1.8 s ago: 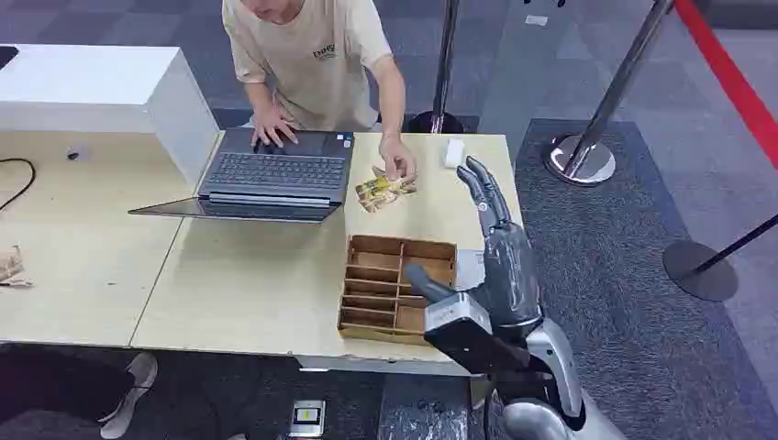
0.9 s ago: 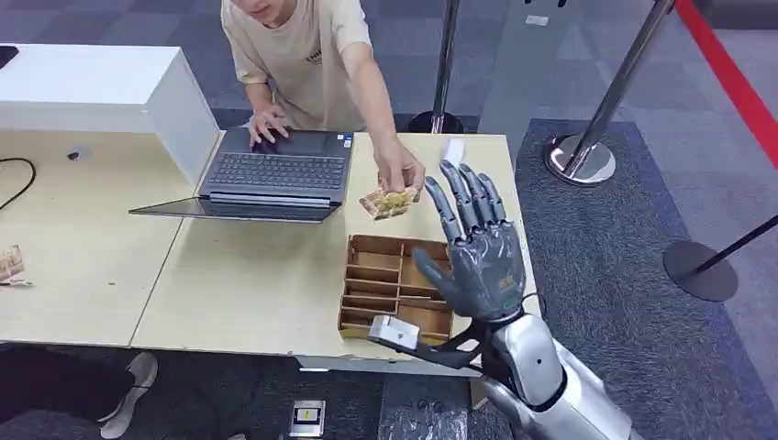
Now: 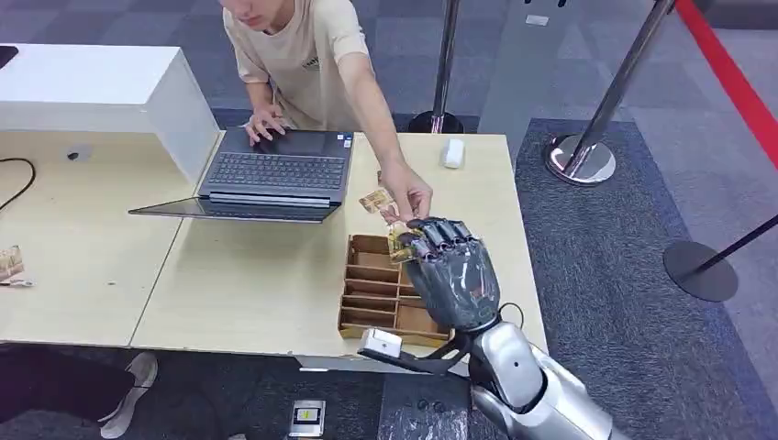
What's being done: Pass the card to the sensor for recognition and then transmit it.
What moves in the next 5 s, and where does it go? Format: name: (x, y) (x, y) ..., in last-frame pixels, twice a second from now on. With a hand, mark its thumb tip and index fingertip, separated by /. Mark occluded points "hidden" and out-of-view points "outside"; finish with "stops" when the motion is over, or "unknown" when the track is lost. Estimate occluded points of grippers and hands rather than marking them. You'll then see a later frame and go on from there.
yellow picture card: (404, 243) (412, 248) (455, 253) (482, 264) (483, 283) (484, 303) (488, 276) (493, 249) (471, 241) (443, 185) (426, 149)
robot hand: (410, 259)/(402, 238) (407, 253)/(410, 241) (451, 260)/(455, 245) (476, 272)/(482, 255) (476, 289)/(483, 273) (475, 306)/(484, 290) (487, 280)/(495, 264) (500, 253)/(506, 237) (481, 242)/(481, 226) (446, 185)/(448, 168) (426, 154)/(426, 137)
human hand on the right: (406, 220)/(421, 224) (394, 207)/(389, 219) (375, 194)/(383, 210) (368, 187)/(382, 204) (378, 186)/(390, 200) (388, 185)/(397, 196) (376, 184)/(384, 198) (363, 184)/(371, 201) (362, 184)/(372, 199) (365, 184)/(377, 197) (390, 184)/(391, 200)

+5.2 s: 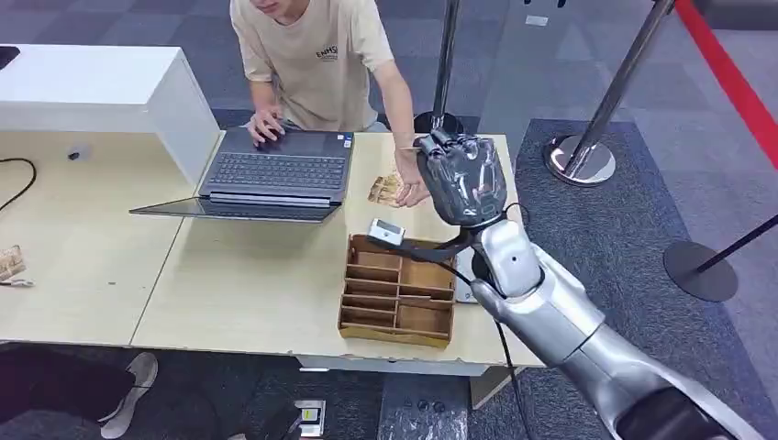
yellow picture card: (422, 150) (408, 167) (404, 169) (400, 186) (407, 191) (389, 187) (384, 192) stops
robot hand: (423, 157)/(421, 141) (408, 175)/(406, 159) (408, 179)/(404, 157) (413, 197)/(438, 122) (409, 218)/(465, 145) (400, 254)/(463, 187) (410, 279)/(473, 204) (408, 315)/(458, 234) (384, 328)/(415, 247) (363, 334)/(379, 255) (374, 334)/(387, 257)
human hand on the right: (405, 185)/(400, 203) (395, 163)/(379, 177) (399, 163)/(390, 181) (399, 178)/(409, 185) (408, 179)/(415, 193) (374, 177)/(383, 193) (361, 179)/(372, 201) (357, 176)/(367, 198) (359, 179)/(367, 199) stops

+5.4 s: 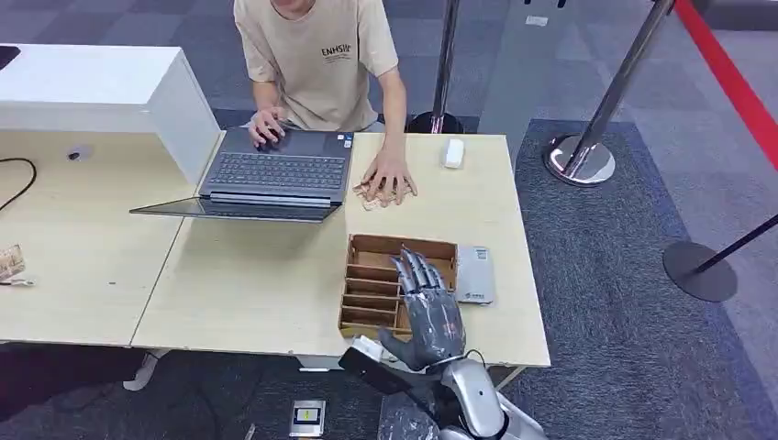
robot hand: (383, 334)/(394, 259) (398, 331)/(415, 261) (413, 328)/(435, 263) (412, 328)/(433, 261) (408, 325)/(432, 259) (412, 318)/(429, 268) (416, 311)/(427, 277) (419, 304)/(424, 286) (413, 306)/(442, 248) (410, 312)/(434, 238) (397, 306)/(415, 236)

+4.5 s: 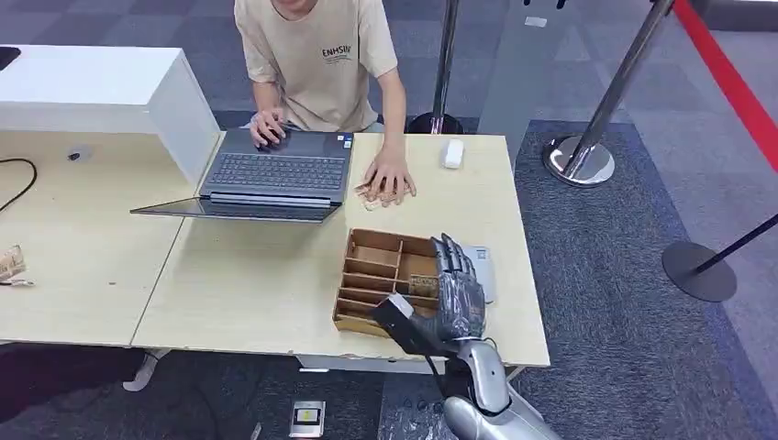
robot hand: (410, 312)/(434, 238) (397, 306)/(415, 236) (394, 308)/(407, 238) (395, 303)/(401, 254) (397, 297)/(399, 272) (400, 299)/(402, 265) (405, 295)/(406, 260) (409, 294)/(407, 272) stops

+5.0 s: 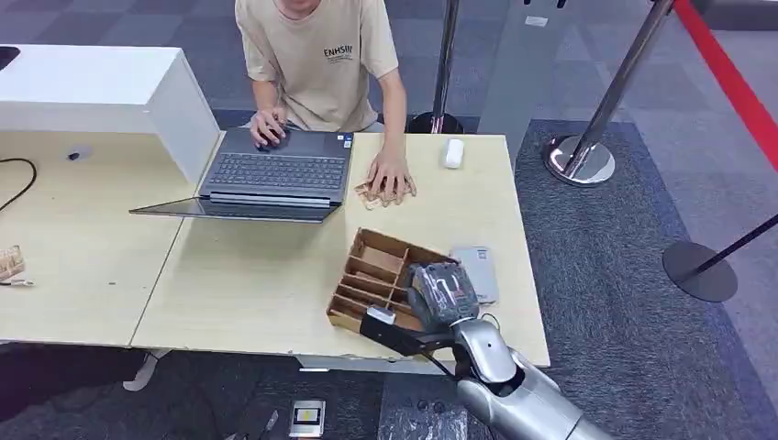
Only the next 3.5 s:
robot hand: (412, 292)/(411, 276) (411, 292)/(408, 277) (406, 278)/(405, 263) (399, 240)/(397, 226) (392, 202)/(389, 189) (399, 165)/(396, 151) (405, 149)/(403, 131) (400, 160)/(397, 136)
human hand on the right: (366, 182)/(371, 199) (366, 182)/(371, 199) (366, 182)/(371, 199) (382, 173)/(378, 192) (397, 164)/(385, 184) (410, 157)/(396, 180) (415, 152)/(406, 175) (413, 148)/(410, 168)

